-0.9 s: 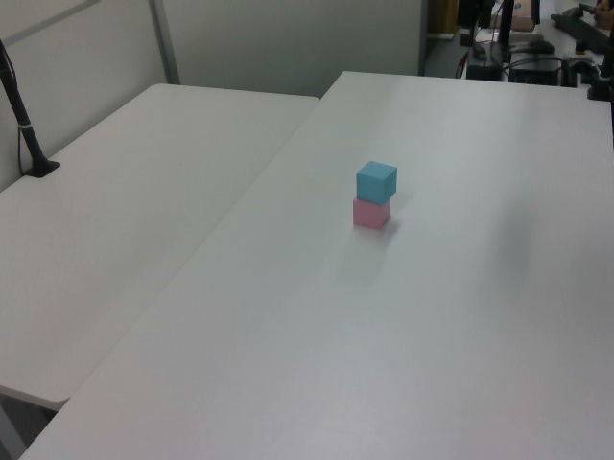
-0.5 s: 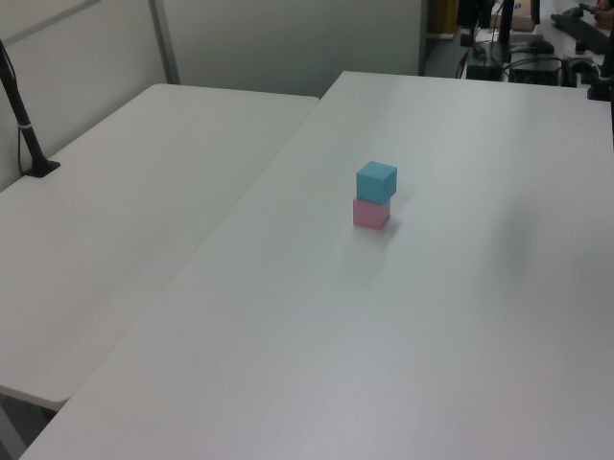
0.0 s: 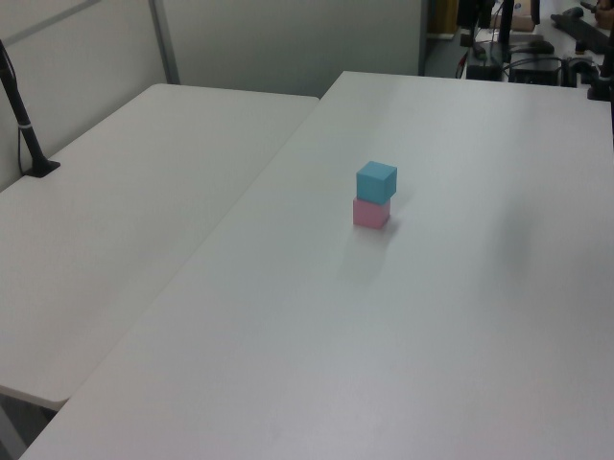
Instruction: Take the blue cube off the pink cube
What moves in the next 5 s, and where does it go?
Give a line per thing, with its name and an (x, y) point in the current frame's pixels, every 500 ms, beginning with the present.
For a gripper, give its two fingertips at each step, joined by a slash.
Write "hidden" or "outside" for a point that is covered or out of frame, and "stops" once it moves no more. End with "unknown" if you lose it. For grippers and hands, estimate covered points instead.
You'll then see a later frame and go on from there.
blue cube: (376, 182) (376, 182) (376, 182) (376, 182) (376, 182) (376, 182) (375, 180) (357, 169) (346, 168) (343, 176) (343, 181)
gripper: (485, 29)/(468, 48) (485, 30)/(468, 48) (463, 62)/(455, 80) (419, 118)/(402, 136) (400, 155)/(378, 174) (398, 167)/(377, 188) (394, 175)/(380, 189) (383, 158)/(370, 170) (358, 159)/(346, 172) (358, 168)/(346, 184) (359, 152)/(341, 173)

